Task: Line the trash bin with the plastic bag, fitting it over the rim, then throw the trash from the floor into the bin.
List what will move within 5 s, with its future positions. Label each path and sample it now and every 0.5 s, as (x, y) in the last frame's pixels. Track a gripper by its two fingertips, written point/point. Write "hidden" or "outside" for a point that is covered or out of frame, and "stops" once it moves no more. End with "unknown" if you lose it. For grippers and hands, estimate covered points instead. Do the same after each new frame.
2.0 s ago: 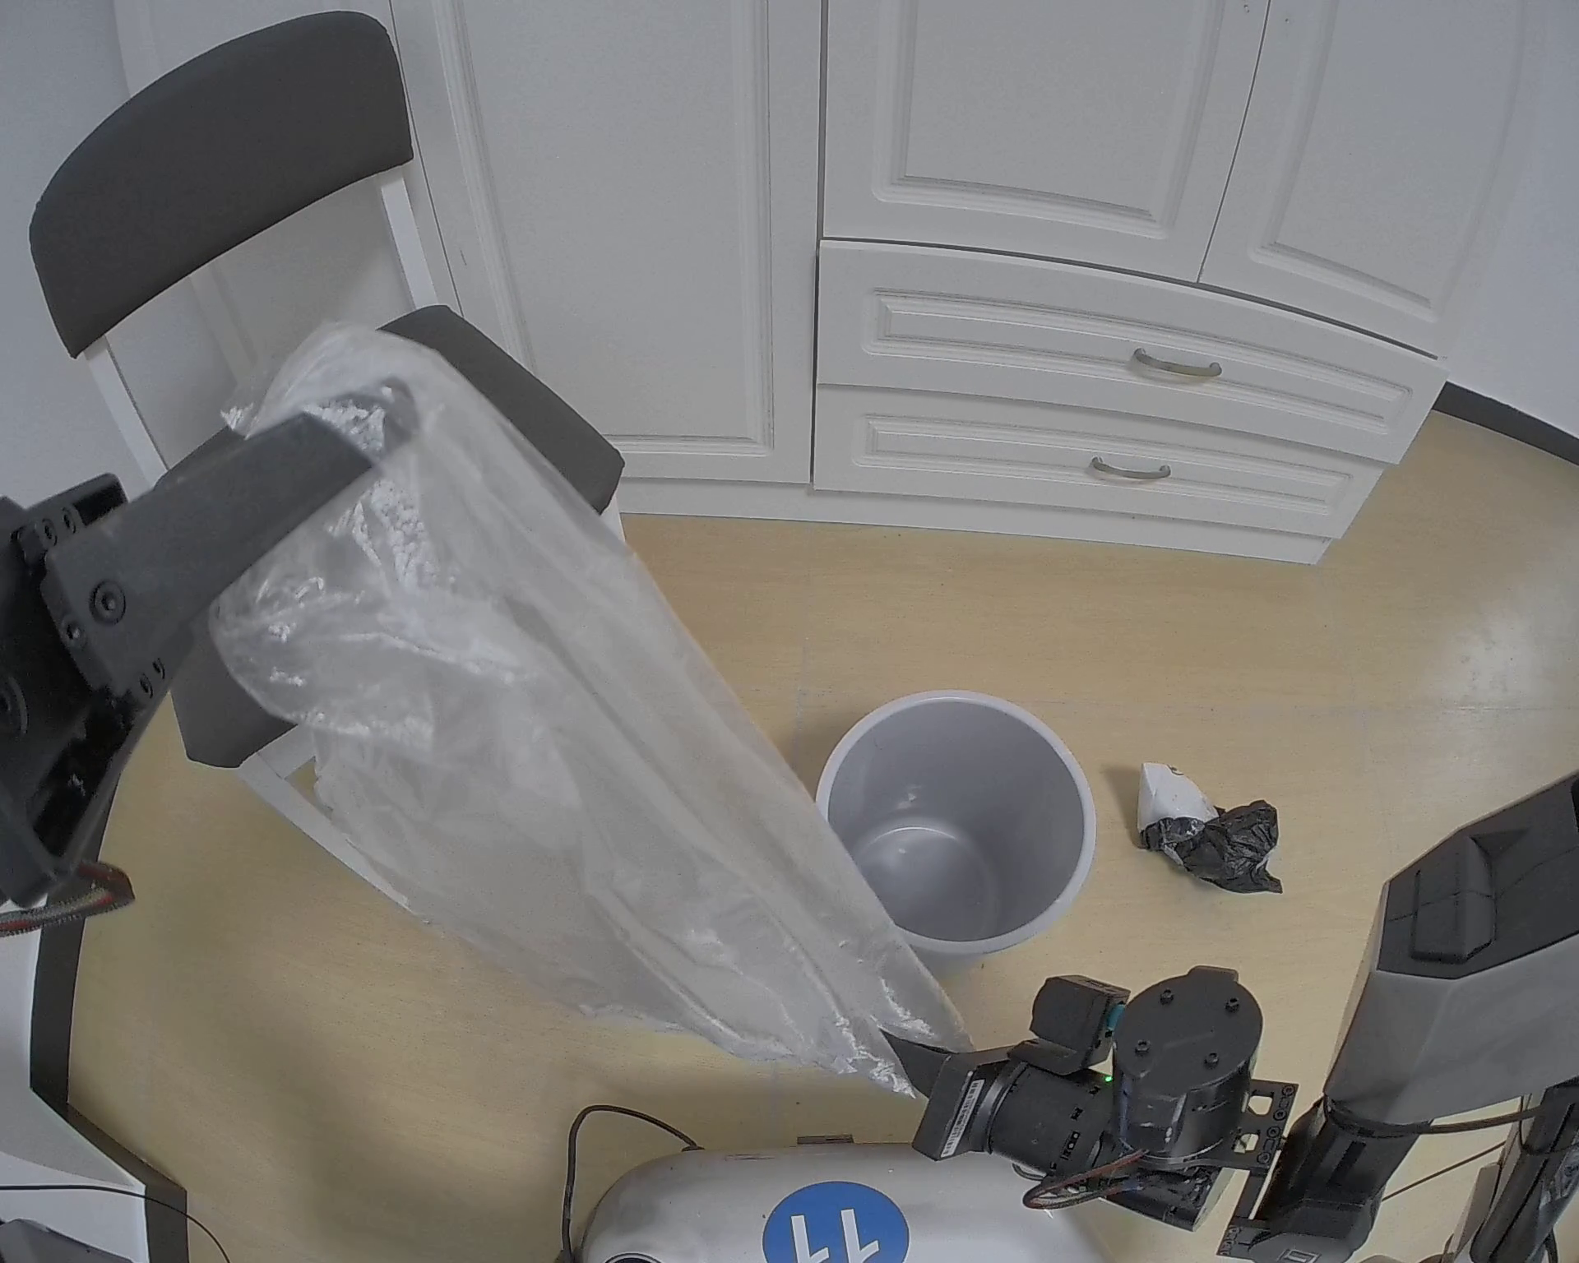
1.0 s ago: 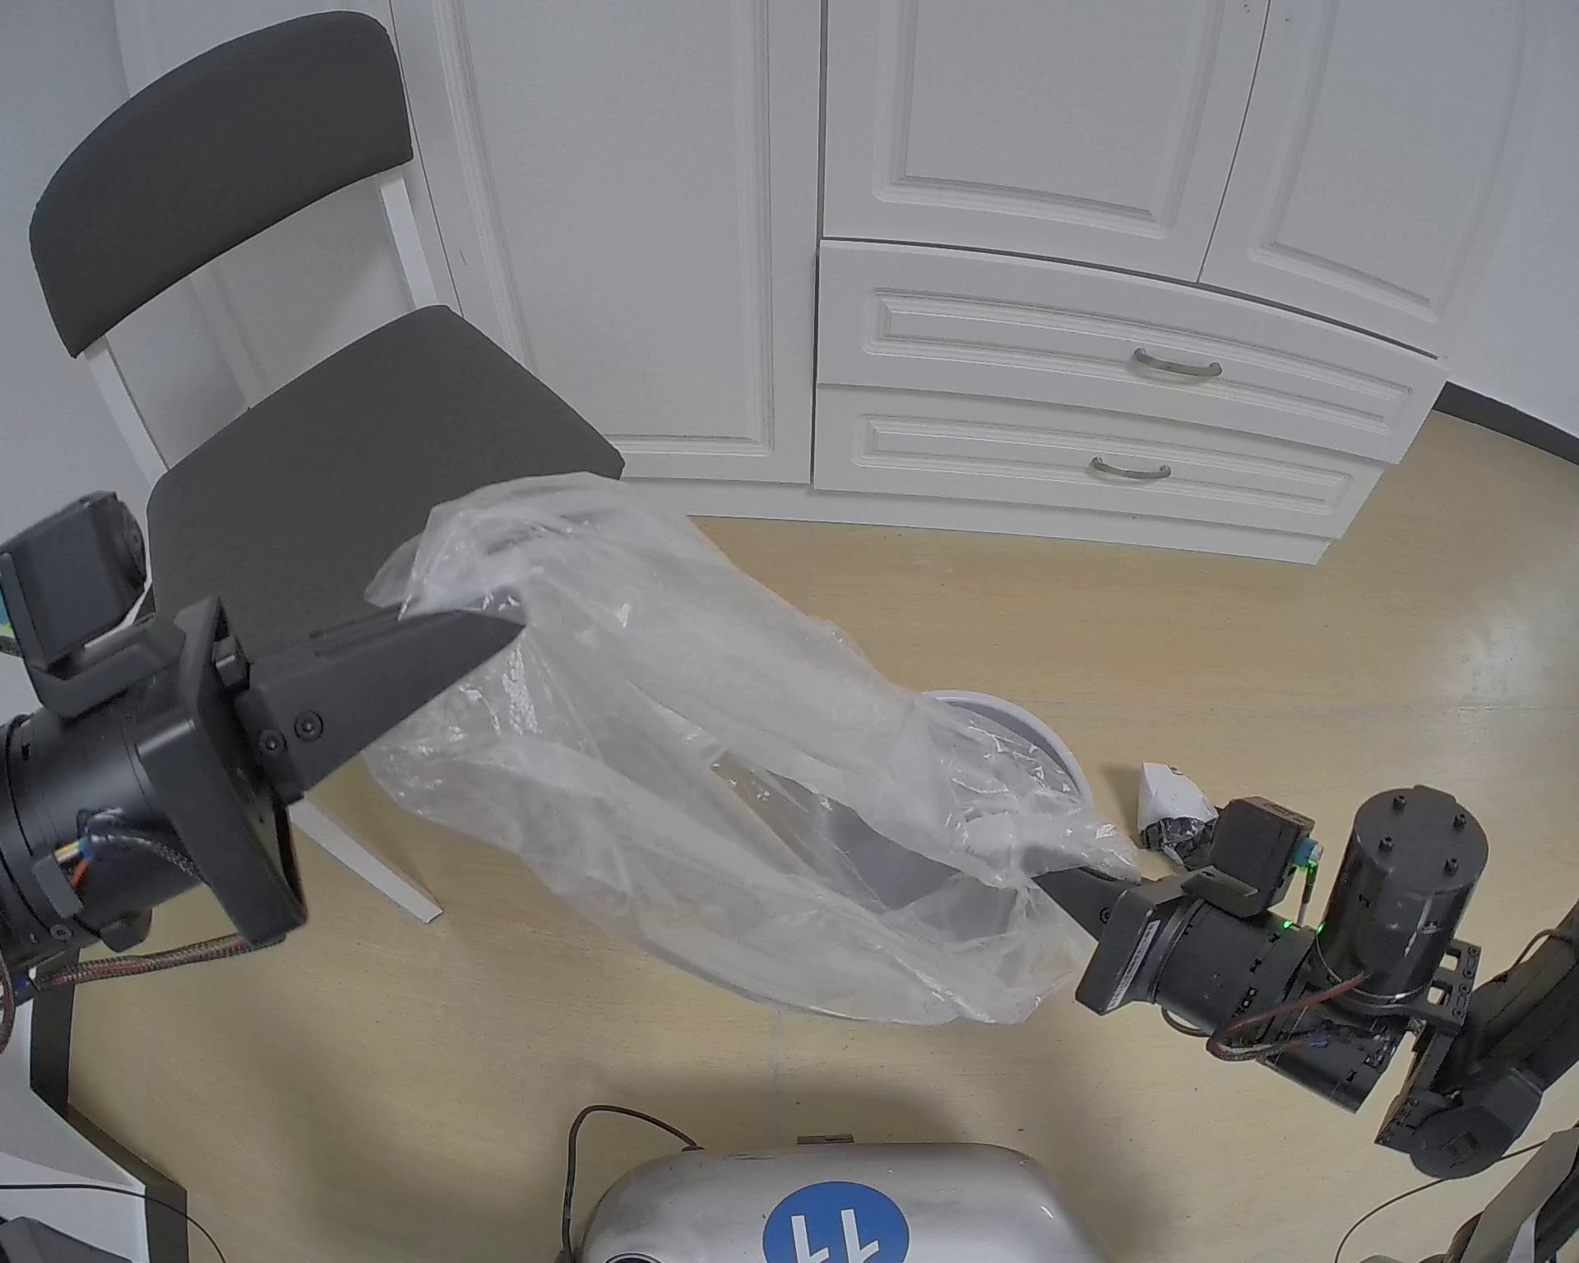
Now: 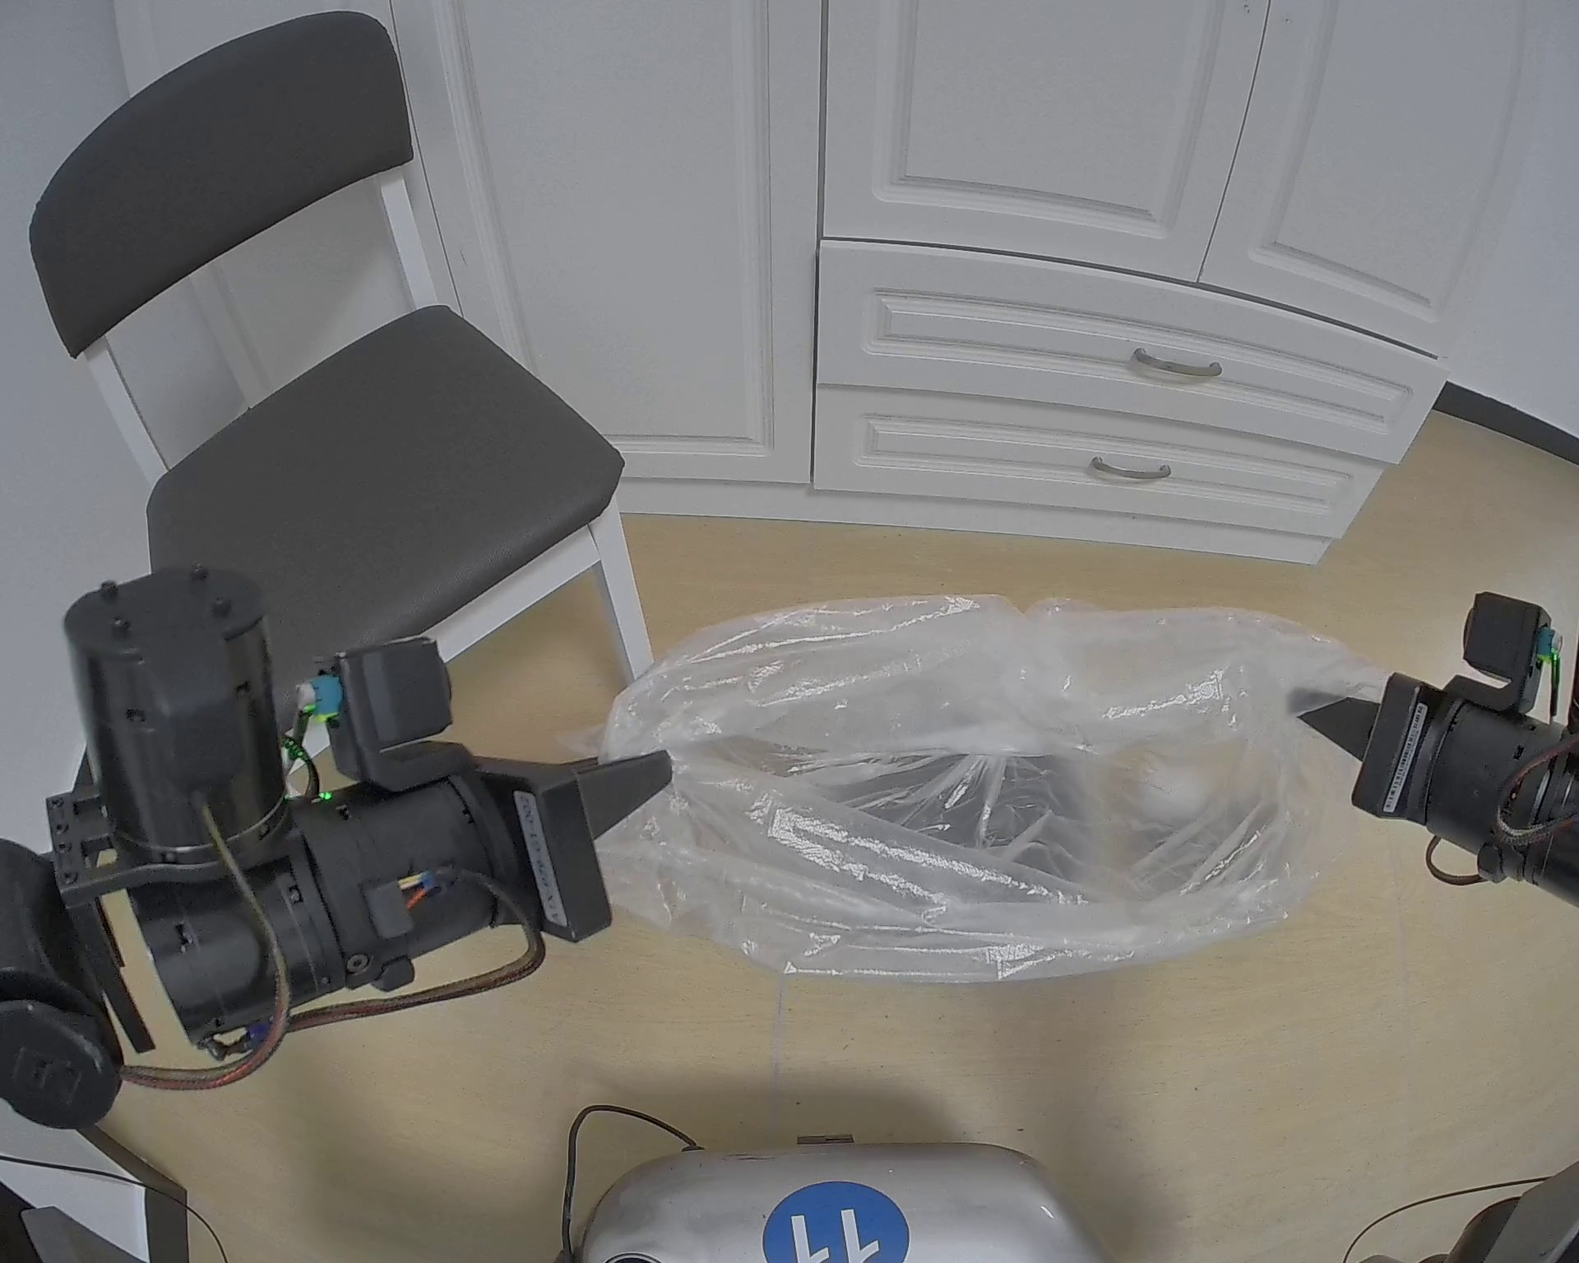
clear plastic bag: (982, 789) (1007, 747) (995, 798) (1006, 815) (1000, 819) (995, 824) (998, 828) (1015, 832) (1003, 834) (993, 850) (1000, 865)
robot's left gripper: (656, 761)/(665, 762) (691, 689)/(699, 688) (749, 727)/(758, 726) (848, 798)/(856, 797) (883, 834)/(891, 834) (885, 739)/(892, 737) (896, 739)/(902, 737) (956, 777)/(962, 774) (892, 765)/(898, 762) (811, 813)/(818, 811) (790, 824)/(796, 824)
robot's right gripper: (1298, 700)/(1303, 702) (1306, 717)/(1311, 718) (1226, 737)/(1231, 739) (1108, 758)/(1114, 760) (1055, 807)/(1061, 809) (1092, 783)/(1096, 785) (1121, 789)/(1126, 791) (1143, 791)/(1148, 792) (1130, 791)/(1135, 792) (1161, 857)/(1166, 857) (1196, 899)/(1201, 898)

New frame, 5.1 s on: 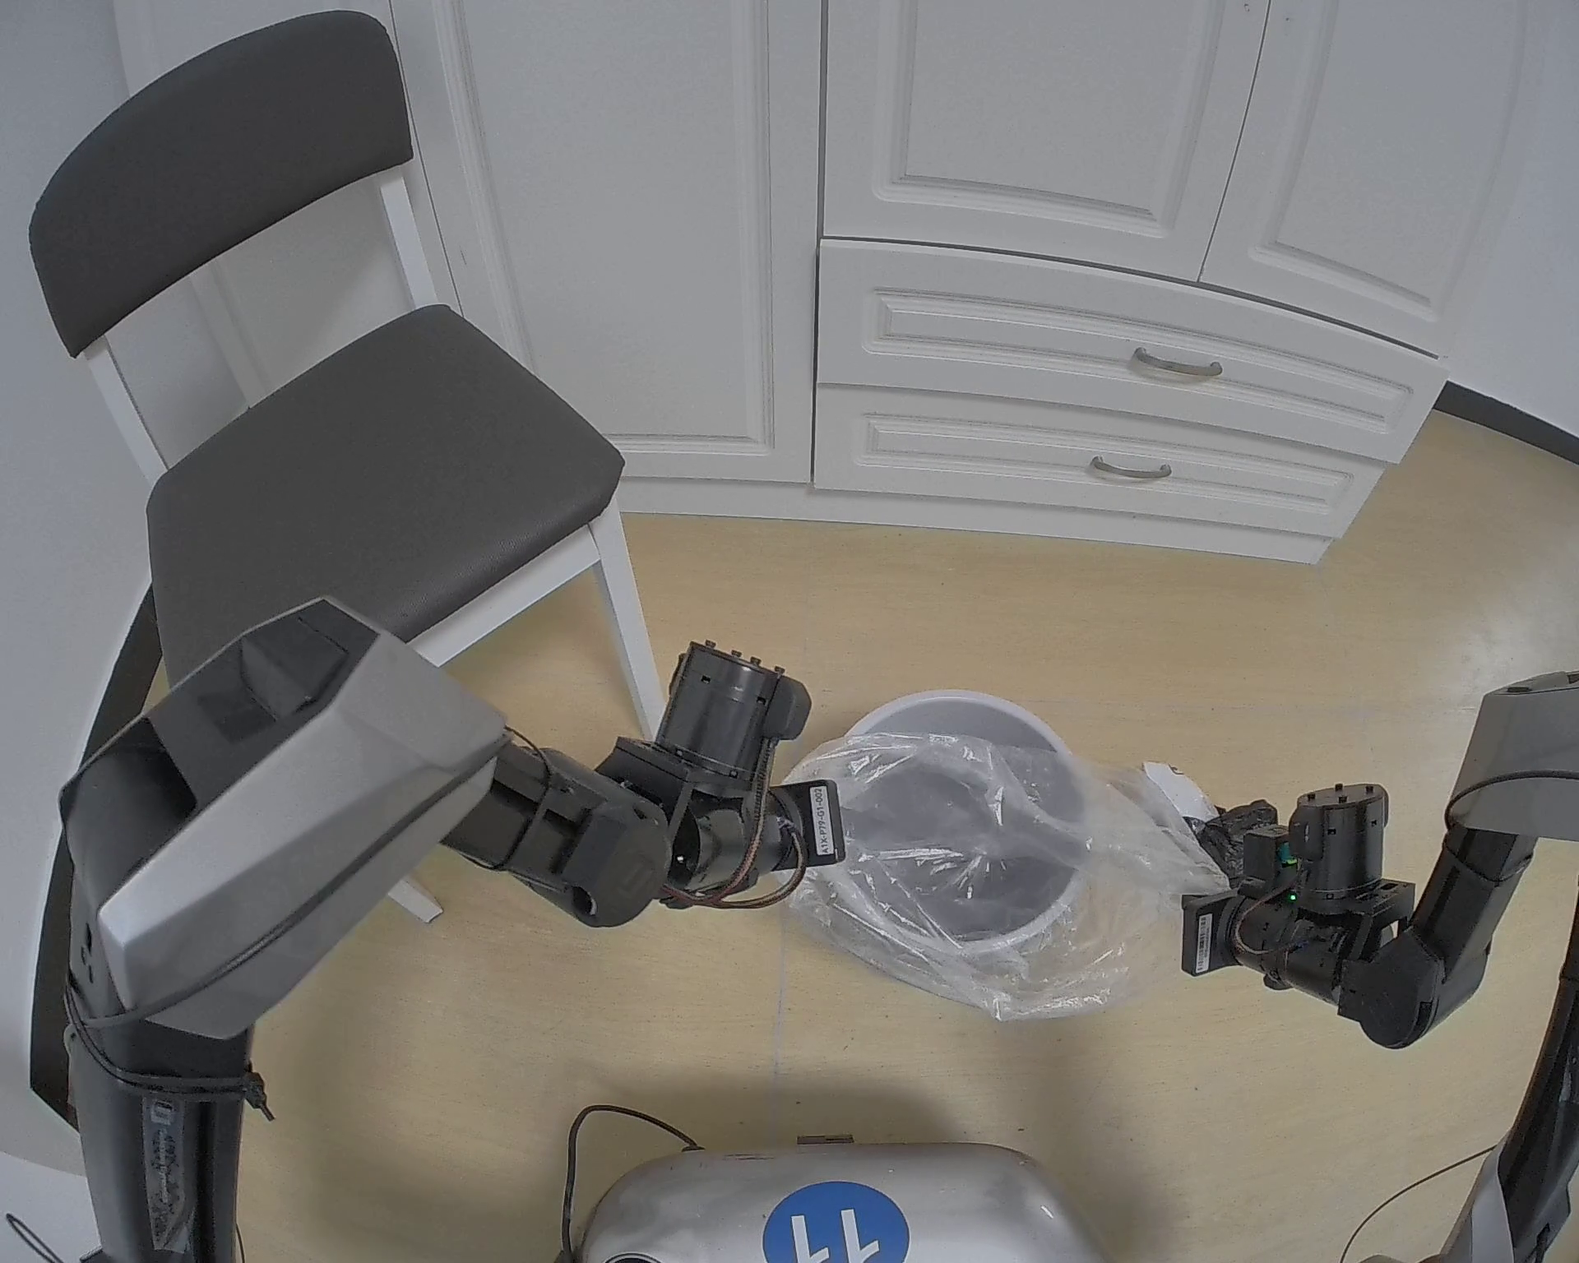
clear plastic bag: (1002, 868) (994, 861) (987, 854) (987, 858) (985, 858) (983, 857) (980, 851) (973, 825) (966, 805) (961, 812) (964, 818)
robot's left gripper: (800, 824)/(807, 823) (817, 817)/(824, 815) (801, 782)/(808, 780) (799, 795)/(805, 793) (763, 815)/(846, 796) (748, 831)/(867, 810) stops
robot's right gripper: (1189, 899)/(1194, 898) (1154, 907)/(1183, 902) (1159, 875)/(1253, 845) (1109, 792)/(1206, 769) (973, 741)/(1085, 708) (958, 832)/(1058, 791) (1048, 745)/(1054, 743) (1055, 607)/(1061, 606) (1041, 621)/(1046, 621) (1018, 625)/(1024, 625) (975, 645)/(1081, 641)

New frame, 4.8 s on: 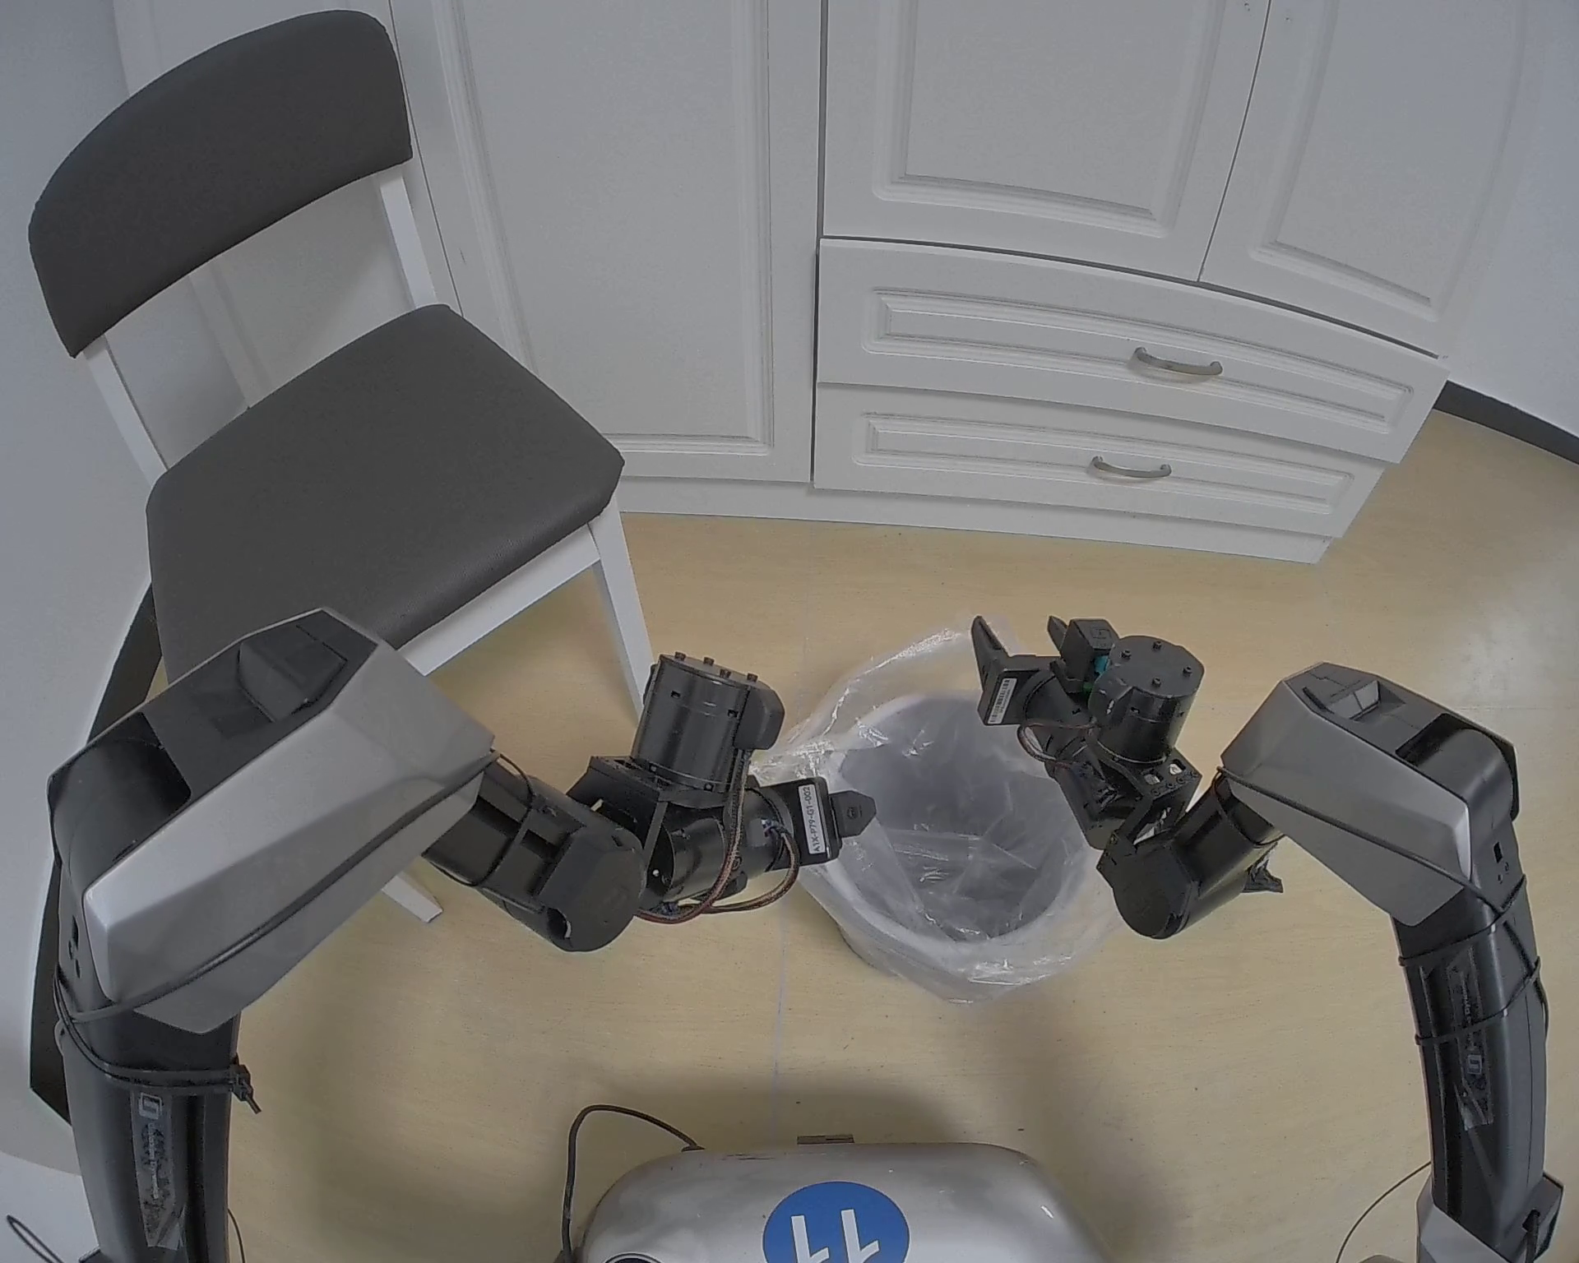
robot's left gripper: (748, 827)/(867, 807) (741, 808)/(860, 787) (724, 793)/(839, 769) (723, 801)/(835, 778) (722, 805)/(834, 783) (711, 802)/(823, 782) (710, 802)/(822, 785) (707, 800)/(821, 784) (709, 797)/(823, 781) (713, 782)/(827, 765) (722, 772)/(836, 754)
robot's right gripper: (981, 624)/(1052, 624) (1044, 717)/(1148, 695) (1092, 743)/(1193, 711) (1112, 777)/(1207, 742) (1103, 810)/(1192, 776) (1099, 827)/(1185, 799) (1125, 706)/(1220, 689) (1055, 766)/(1159, 725) (1006, 729)/(1109, 711) (959, 663)/(1059, 681) (963, 670)/(1066, 683)

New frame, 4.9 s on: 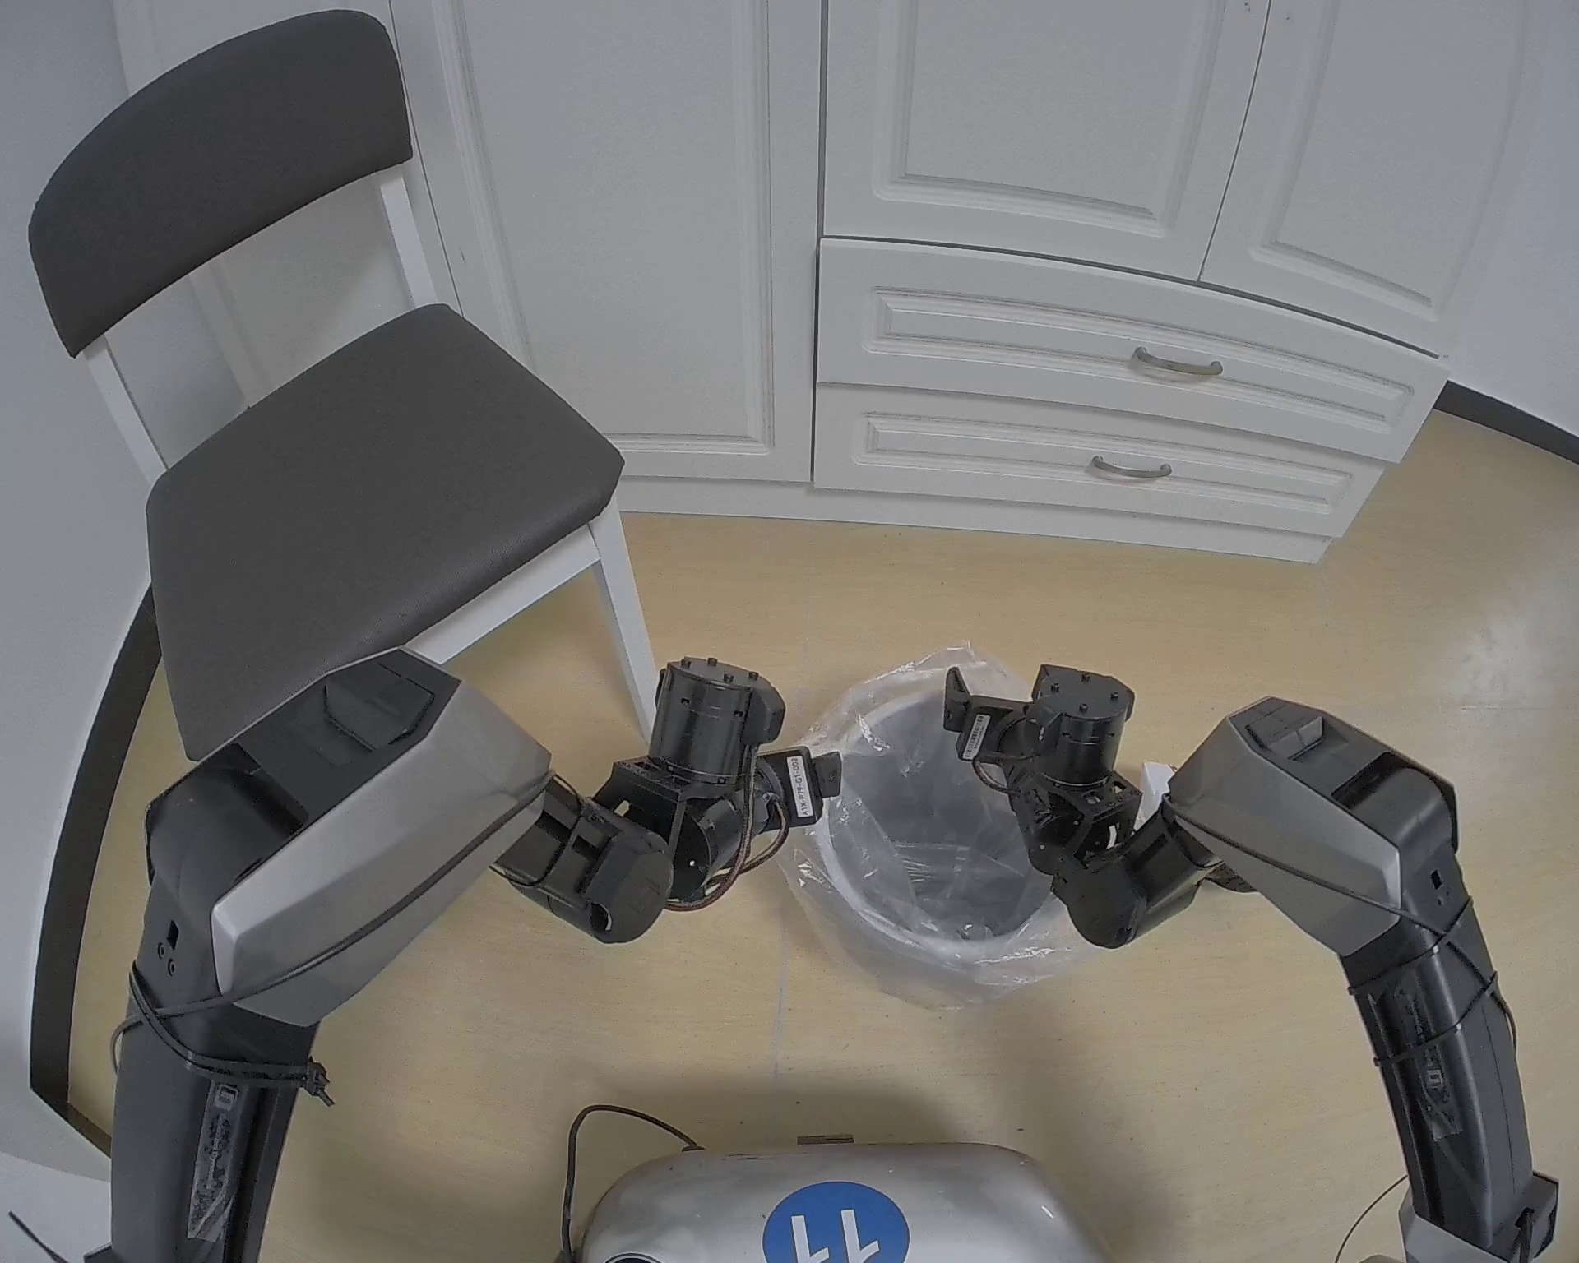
robot's left gripper: (718, 776)/(832, 758) (722, 771)/(836, 753) (703, 779)/(814, 765) (682, 766)/(788, 748) (682, 751)/(786, 730) (677, 758)/(780, 737) (661, 799)/(767, 793) (657, 783)/(768, 776) (667, 768)/(780, 761) stops
robot's right gripper: (958, 674)/(1059, 688) (1025, 711)/(1135, 690) (1089, 791)/(1189, 751) (1113, 786)/(1210, 751) (1095, 721)/(1189, 711) (1092, 731)/(1182, 729) (1101, 771)/(1190, 766) (1105, 728)/(1199, 723) (1110, 832)/(1203, 789) (1125, 844)/(1217, 790) (1100, 929)/(1181, 858)

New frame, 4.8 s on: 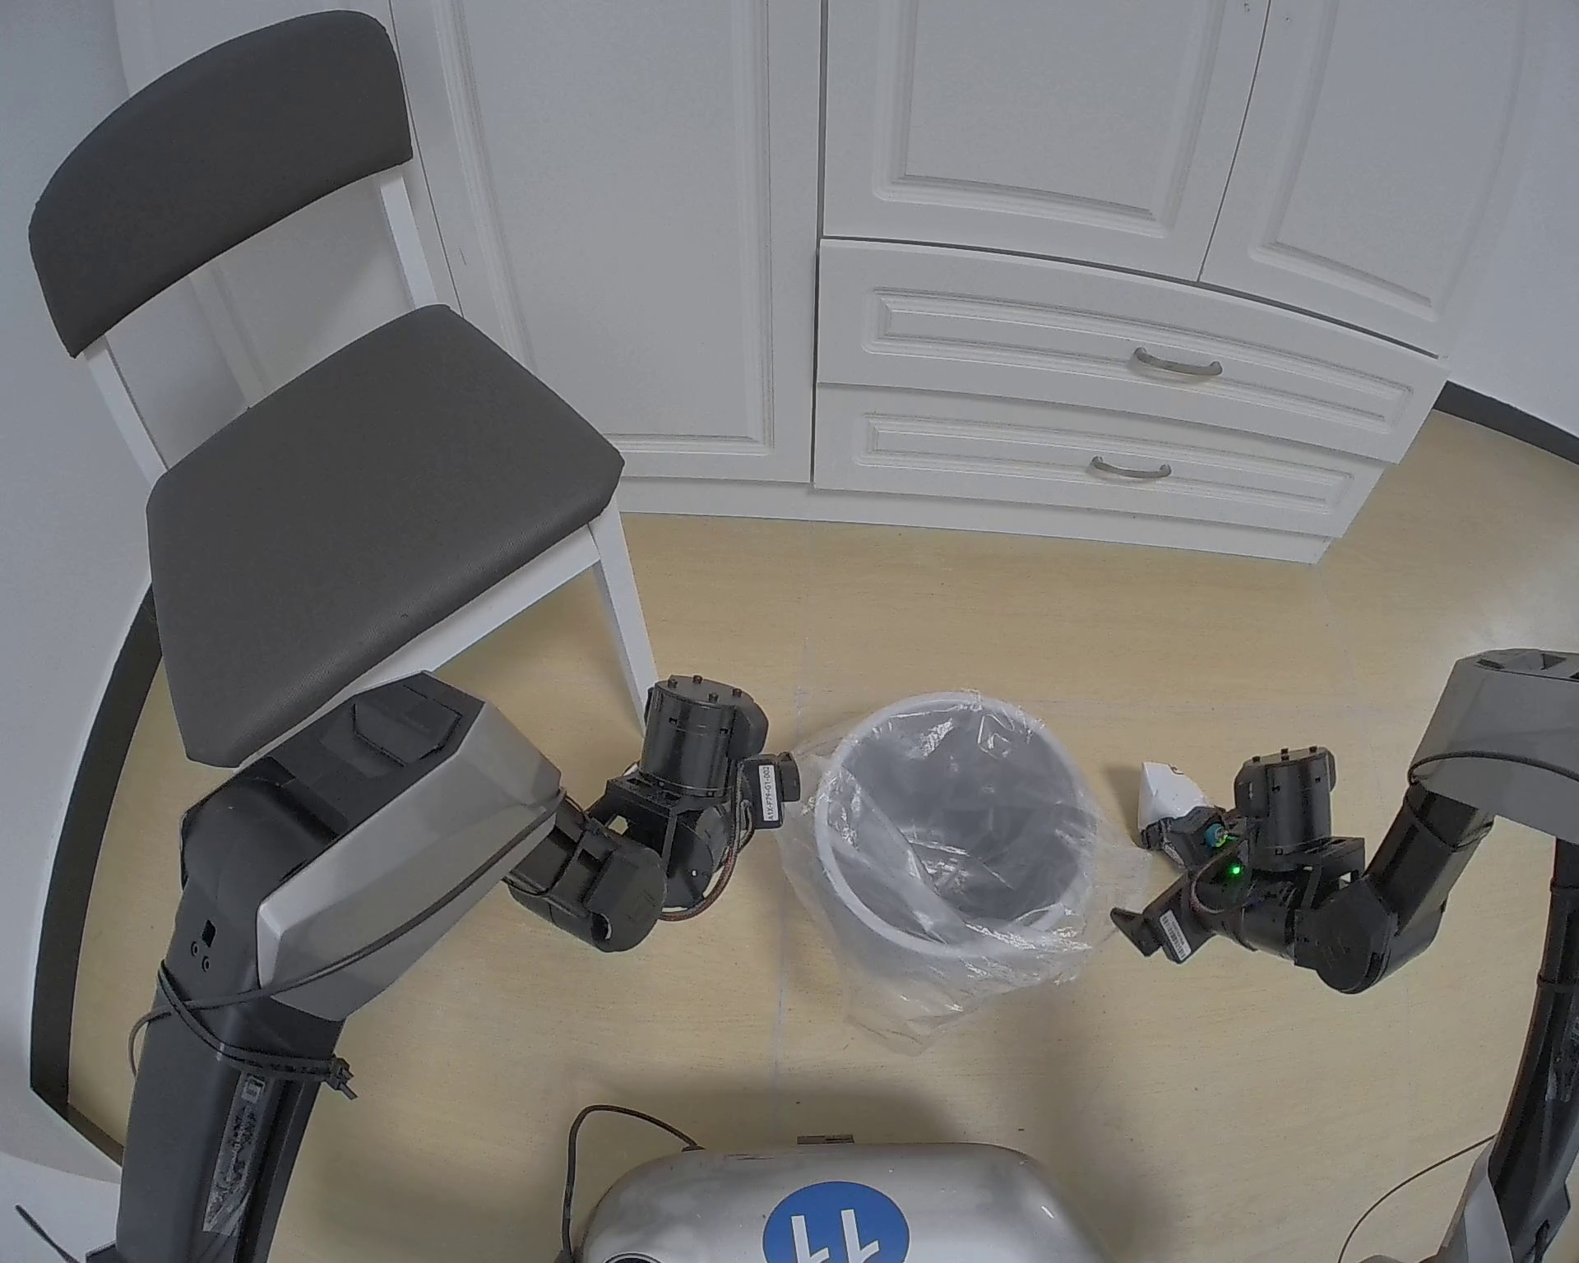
robot's right gripper: (1120, 911)/(1203, 838) (1082, 892)/(1170, 840) (1122, 776)/(1212, 756) (1104, 687)/(1189, 708) (1108, 699)/(1195, 716) (1106, 697)/(1209, 692) (1013, 805)/(1122, 783) (1032, 859)/(1138, 819) (1085, 916)/(1178, 842) (1073, 918)/(1163, 853) (1124, 804)/(1216, 769)

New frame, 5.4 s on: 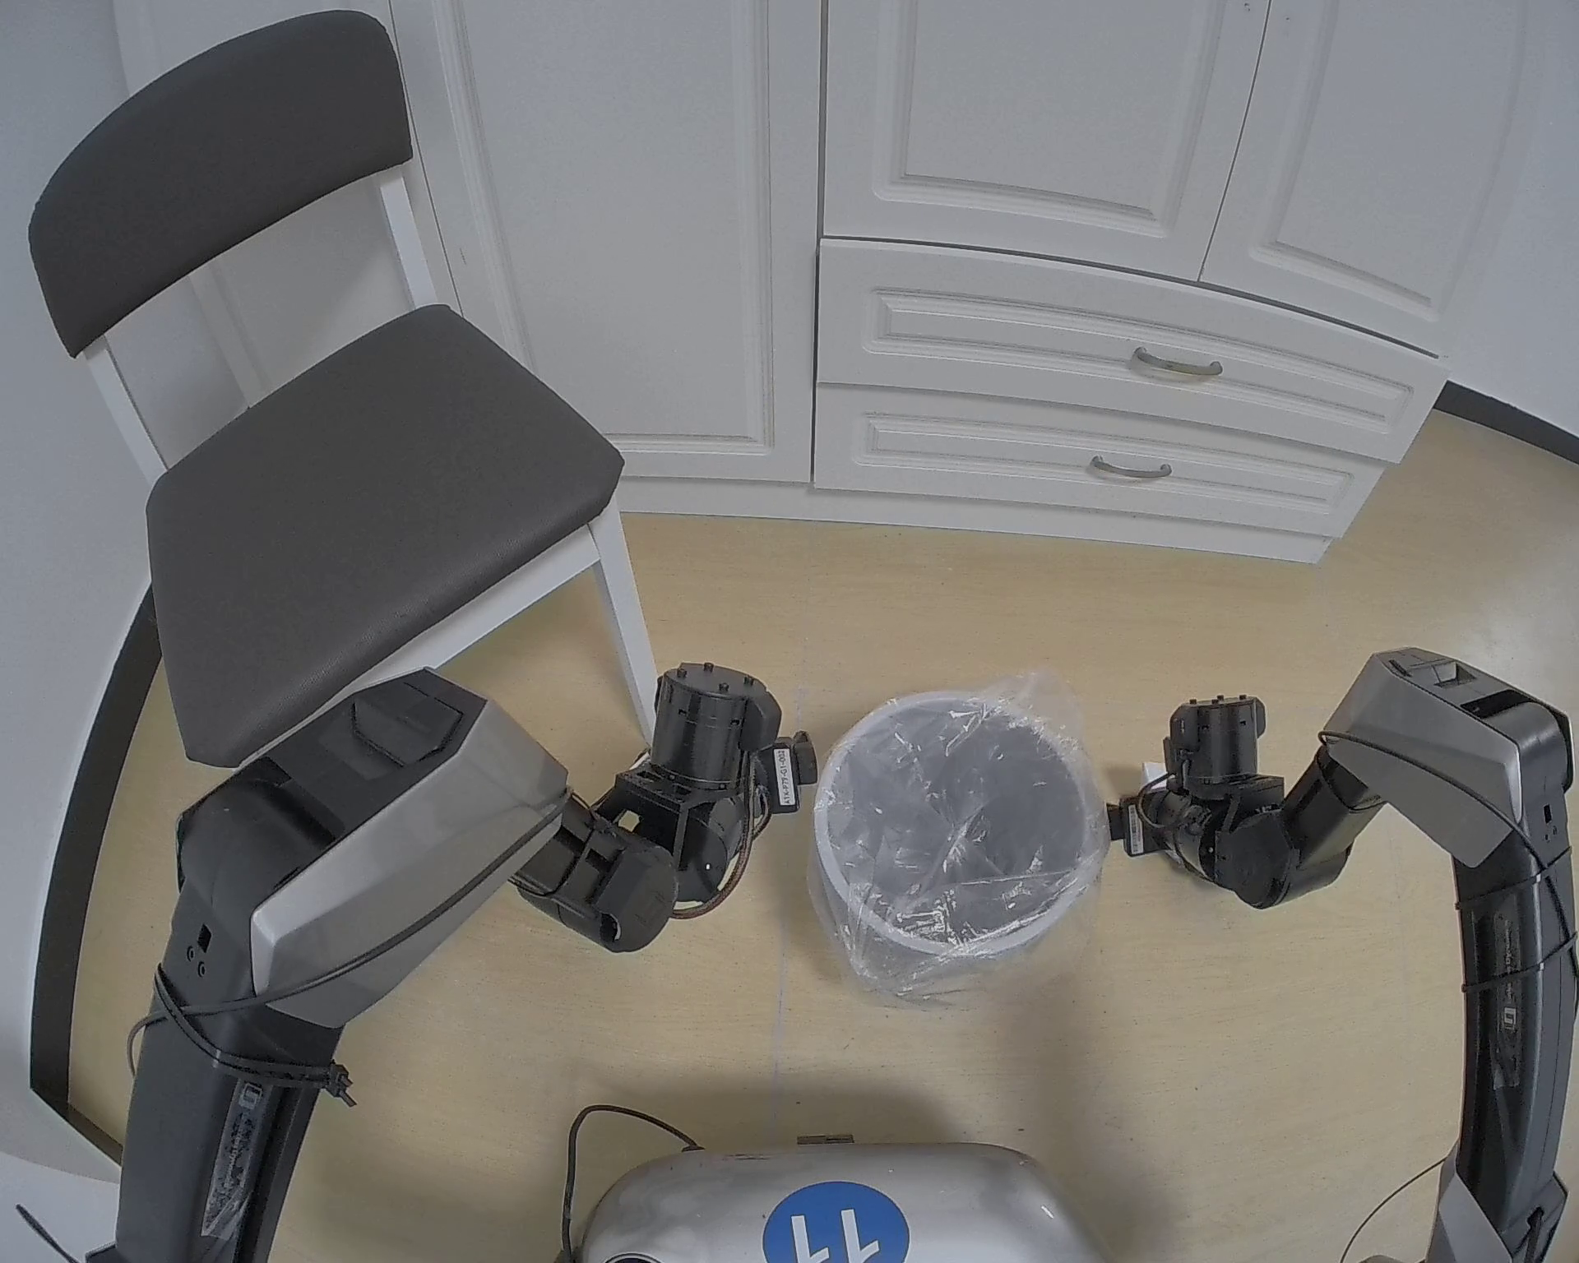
clear plastic bag: (957, 836) (957, 836) (949, 815) (940, 787) (940, 781) (943, 780) stops
gray trash bin: (955, 834) (955, 834) (948, 815) (939, 792) (941, 786) (945, 785) stops
robot's right gripper: (1113, 808)/(1205, 788) (1143, 897)/(1222, 830) (1061, 839)/(1154, 802) (1068, 744)/(1161, 738) (1101, 711)/(1191, 714) (1105, 672)/(1204, 674) (1008, 763)/(1116, 746) (1085, 778)/(1190, 744) (1095, 748)/(1201, 716) (1055, 806)/(1158, 768) (1108, 818)/(1208, 770)

